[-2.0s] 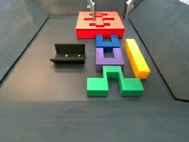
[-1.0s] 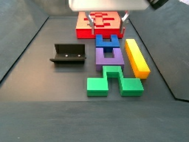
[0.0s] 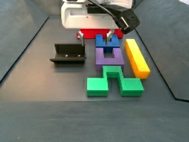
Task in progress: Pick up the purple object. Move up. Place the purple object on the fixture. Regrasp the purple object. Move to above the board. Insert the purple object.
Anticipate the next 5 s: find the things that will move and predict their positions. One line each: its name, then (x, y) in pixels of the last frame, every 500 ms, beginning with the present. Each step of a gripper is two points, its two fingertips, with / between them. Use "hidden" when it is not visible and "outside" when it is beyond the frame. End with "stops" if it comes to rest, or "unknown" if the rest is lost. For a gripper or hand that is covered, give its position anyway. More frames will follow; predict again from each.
purple U-shaped block: (110, 59) (110, 59) (110, 59) (109, 59) (108, 59) (107, 59) (108, 59) (108, 56) (105, 48) (95, 42) (82, 39)
gripper: (83, 44)/(105, 45) (82, 49)/(103, 49) (84, 50)/(104, 50) (85, 53)/(105, 53) (91, 55)/(100, 55) (91, 54)/(100, 54) (92, 55)/(101, 54) (92, 53)/(101, 53) (93, 45)/(102, 44) (79, 36)/(88, 37) (66, 29)/(76, 31)

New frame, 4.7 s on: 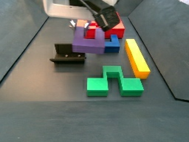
purple U-shaped block: (89, 41) (77, 37) (68, 37) (65, 41) (64, 45) stops
gripper: (74, 34)/(84, 35) (62, 27)/(72, 29) (53, 24)/(64, 26) (51, 31)/(61, 32) (49, 35)/(58, 36) (41, 33)/(63, 36) (35, 20)/(59, 23) (36, 18)/(57, 20) (35, 17)/(56, 19) (36, 17)/(59, 19) (42, 19)/(65, 20)

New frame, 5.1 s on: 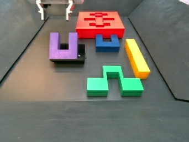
gripper: (43, 20)/(66, 20) (47, 28)/(69, 28) (48, 30)/(69, 30) (48, 34)/(69, 34) (48, 34)/(69, 34) (38, 24)/(61, 25) (34, 27)/(56, 31) (32, 25)/(55, 28) (37, 29)/(58, 30) (41, 34)/(62, 35) (41, 38)/(62, 39)

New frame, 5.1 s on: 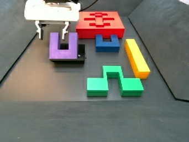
purple U-shaped block: (64, 46) (63, 46) (61, 45) (59, 42) (55, 27) (51, 11) (45, 1) hidden hidden hidden hidden
gripper: (41, 39)/(62, 40) (41, 40)/(63, 40) (48, 39)/(57, 39) (47, 39)/(56, 39) (46, 38)/(56, 39) (38, 16)/(49, 17) outside outside outside outside outside

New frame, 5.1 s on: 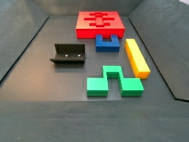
purple U-shaped block: hidden hidden (93, 1) (93, 2) (93, 2) (94, 3) (97, 4) (98, 5) (98, 6) stops

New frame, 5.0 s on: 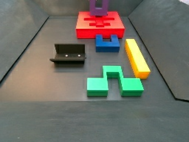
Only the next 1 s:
purple U-shaped block: (99, 7) (99, 8) (99, 12)
gripper: outside outside/(95, 0) (88, 6)/(95, 6)

